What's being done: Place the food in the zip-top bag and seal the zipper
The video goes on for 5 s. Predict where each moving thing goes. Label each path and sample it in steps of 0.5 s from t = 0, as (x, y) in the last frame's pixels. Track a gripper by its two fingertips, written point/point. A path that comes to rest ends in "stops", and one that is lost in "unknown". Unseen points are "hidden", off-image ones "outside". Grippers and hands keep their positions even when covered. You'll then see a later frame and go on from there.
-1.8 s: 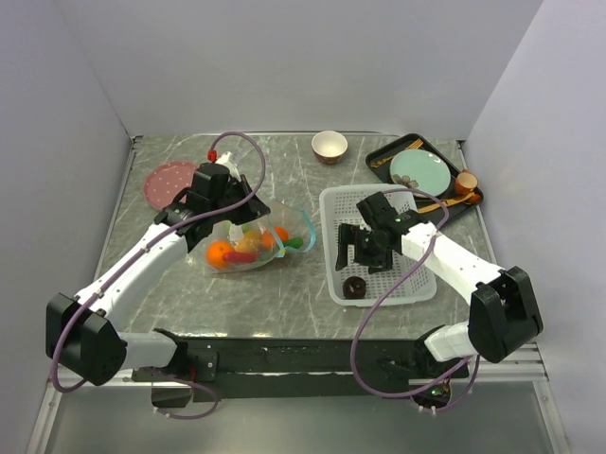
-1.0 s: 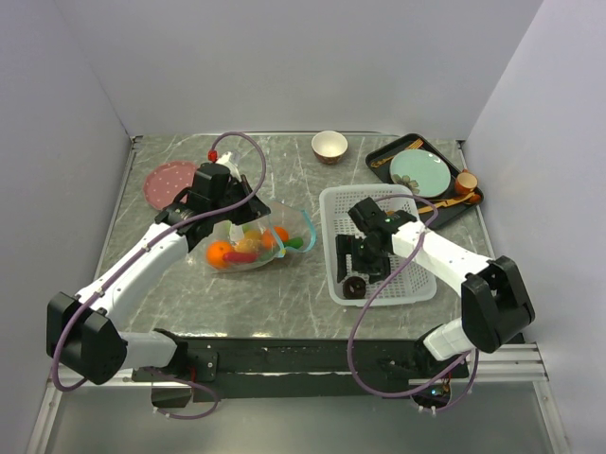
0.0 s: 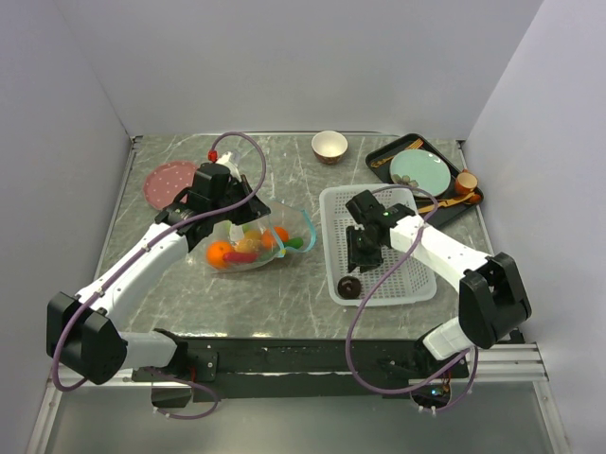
dark purple plum: (349, 288) (352, 283) (353, 284) (351, 283) (349, 282) (349, 282) (350, 282) (354, 272) (349, 235) (349, 231) (348, 229)
robot's right gripper: (350, 270)/(360, 270) (339, 270)/(368, 270) (342, 279)/(368, 279) (347, 279)/(360, 279) (349, 254)/(365, 255) (341, 280)/(370, 279) (340, 284)/(368, 283) (346, 275)/(366, 274) (341, 236)/(361, 238) stops

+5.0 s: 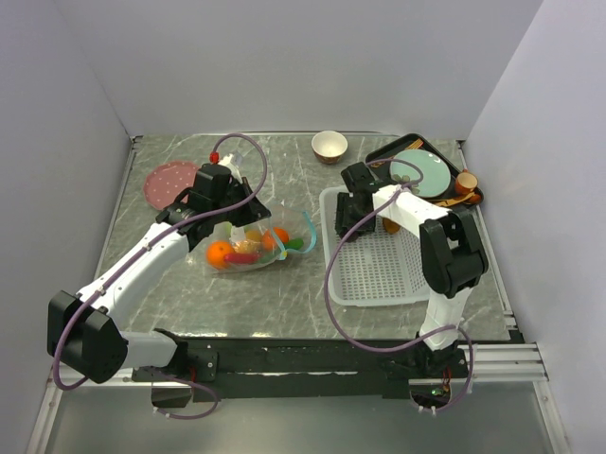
dark purple plum: (348, 230) (347, 219) (299, 231) (284, 228) (254, 245) stops
robot's right gripper: (340, 232)/(359, 234) (337, 219)/(356, 224) (290, 230)/(308, 233) (272, 232)/(289, 235) (265, 238)/(290, 240) (316, 202)/(345, 207) (376, 213)/(406, 222) (380, 214)/(406, 222) (380, 217)/(398, 223) (381, 213)/(400, 219) (378, 214)/(391, 218)

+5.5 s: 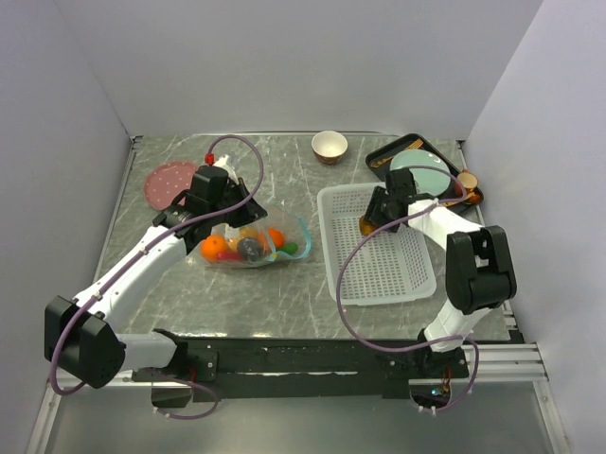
small orange-brown fruit: (368, 225) (371, 227) (370, 228) (372, 231) (361, 224) (333, 227) (309, 234) (293, 237) (275, 241) (278, 245) (280, 249)
robot's left gripper: (266, 213)/(266, 213) (266, 213)/(266, 213) (265, 213)/(265, 213) (266, 213)/(266, 213) (266, 214)/(266, 214) (266, 214)/(266, 214) (266, 214)/(266, 214) (268, 215)/(268, 215) (266, 216)/(266, 216) (267, 218)/(267, 218) (279, 228)/(279, 228)
robot's right gripper: (364, 221)/(379, 228) (357, 229)/(382, 237) (362, 220)/(387, 227) (366, 225)/(381, 230) (358, 218)/(374, 224) (318, 222)/(333, 225) (299, 227)/(314, 230) (283, 231)/(298, 234) (260, 234)/(283, 237) (279, 225)/(306, 229) (303, 218)/(331, 224)

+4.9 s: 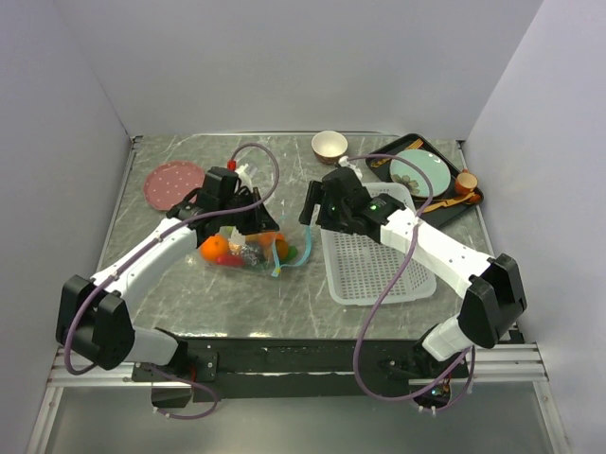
clear zip-top bag with toy food: (256, 244) (254, 242) (254, 234) (253, 231) (260, 213) (251, 223) (261, 232) (269, 232) (270, 230) stops
dark purple plum: (252, 253) (250, 250) (249, 242) (248, 240) hidden (232, 243) hidden hidden hidden (265, 247) (267, 246)
small orange-brown fruit: (280, 249) (279, 245) (275, 231) (271, 226) (259, 212) hidden hidden hidden hidden hidden hidden
robot's left gripper: (278, 227)/(278, 227) (271, 221)/(271, 221) (252, 200)/(252, 200) (249, 199)/(249, 199) (244, 195)/(244, 195) (248, 193)/(248, 193) (248, 195)/(248, 195) (260, 206)/(261, 206) (266, 207)/(273, 204) (243, 209)/(260, 207) (227, 235)/(244, 233)
robot's right gripper: (301, 218)/(329, 225) (301, 221)/(323, 225) (296, 227)/(317, 231) (298, 234)/(306, 236) (287, 206)/(287, 206) (252, 197)/(252, 197) (257, 204)/(257, 204) (276, 217)/(276, 217) (283, 208)/(283, 208) (283, 206)/(284, 206) (283, 200)/(284, 200)

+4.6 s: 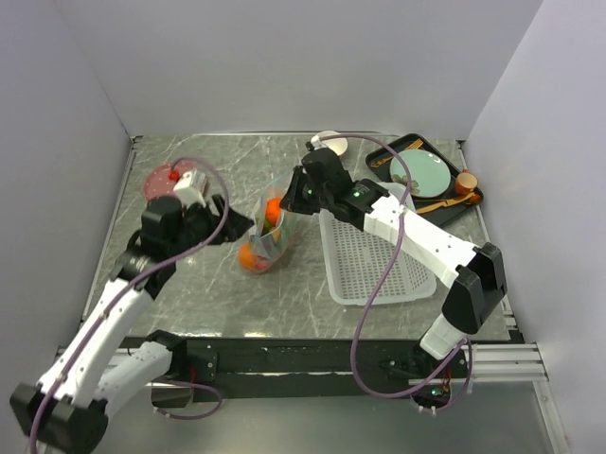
clear zip-top bag with toy food: (268, 227) (271, 226) (284, 230) (289, 231) stops
dark purple plum: (265, 247) (267, 246) (274, 248) (279, 252) stops
robot's left gripper: (235, 222)/(253, 220) (227, 232)/(243, 231) (239, 237)/(256, 236) (250, 238)/(268, 237) (266, 249)/(284, 250) (274, 265)/(292, 267) (273, 266)/(292, 268) (267, 258)/(286, 254) (277, 266)/(289, 259) stops
robot's right gripper: (282, 204)/(283, 204) (283, 199)/(285, 199) (289, 188)/(291, 189) (321, 209)/(340, 215) (334, 233)/(352, 241) (328, 231)/(344, 240) (326, 226)/(342, 234) (327, 225)/(342, 232) (308, 242)/(323, 246) (296, 255)/(308, 258) (296, 258)/(305, 260)

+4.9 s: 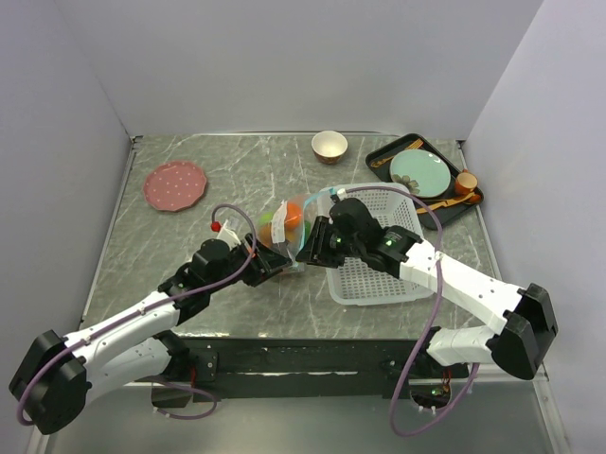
clear zip-top bag with toy food: (291, 231) (291, 231) (289, 227) (289, 227) (284, 221) (274, 213) (246, 207) (260, 216) (269, 218) stops
dark purple plum: (281, 253) (281, 253) (281, 248) hidden hidden (267, 227) (234, 211) (247, 234) hidden hidden hidden
robot's left gripper: (281, 268)/(290, 259) (282, 266)/(291, 256) (283, 268)/(288, 257) (287, 258)/(292, 247) (290, 250)/(294, 241) (234, 244)/(244, 227) (216, 250)/(227, 231) (231, 249)/(246, 231) (267, 264)/(275, 246) (283, 256)/(287, 238) (289, 249)/(290, 243)
robot's right gripper: (297, 257)/(305, 260) (298, 259)/(299, 260) (297, 250)/(298, 250) (297, 247)/(298, 247) (298, 248)/(299, 248) (266, 197)/(268, 198) (236, 173)/(237, 173) (282, 240)/(283, 240) (290, 240)/(291, 240) stops

